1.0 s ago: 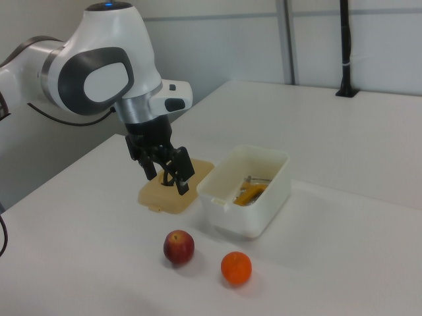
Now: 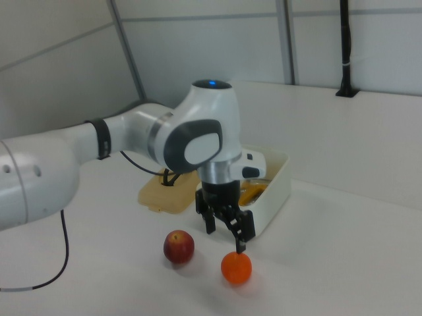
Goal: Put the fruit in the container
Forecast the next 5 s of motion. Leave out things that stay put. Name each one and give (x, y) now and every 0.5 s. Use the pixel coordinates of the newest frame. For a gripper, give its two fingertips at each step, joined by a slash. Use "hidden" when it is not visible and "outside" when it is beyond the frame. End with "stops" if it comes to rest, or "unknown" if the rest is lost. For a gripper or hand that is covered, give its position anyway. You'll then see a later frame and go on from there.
orange: (236, 268) (236, 268) (236, 269) (237, 264) (244, 242) (252, 220) (258, 202) stops
red apple: (179, 247) (179, 247) (179, 247) (179, 247) (179, 247) (179, 247) (179, 247) (179, 247) (179, 247) (184, 231) (195, 196)
gripper: (241, 251)/(213, 233) (249, 265)/(224, 249) (244, 270)/(221, 257) (251, 271)/(233, 261) (250, 197)/(231, 189) (254, 149)/(233, 143) (241, 177)/(216, 170) (188, 222)/(159, 221) (186, 244)/(157, 244) (193, 252)/(167, 252) (208, 201)/(181, 202)

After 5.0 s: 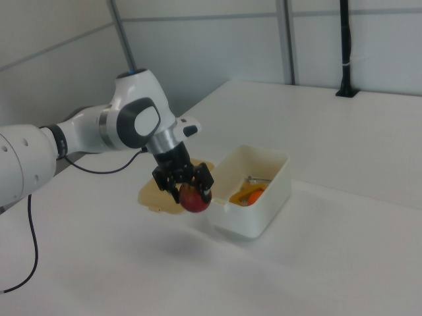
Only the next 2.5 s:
red apple: (195, 196) (206, 199) (216, 202) (221, 203) stops
gripper: (208, 201)/(181, 202) (232, 174)/(210, 169) (240, 171)/(217, 163) (211, 196)/(189, 188) (180, 191)/(157, 180) (181, 194)/(154, 182)

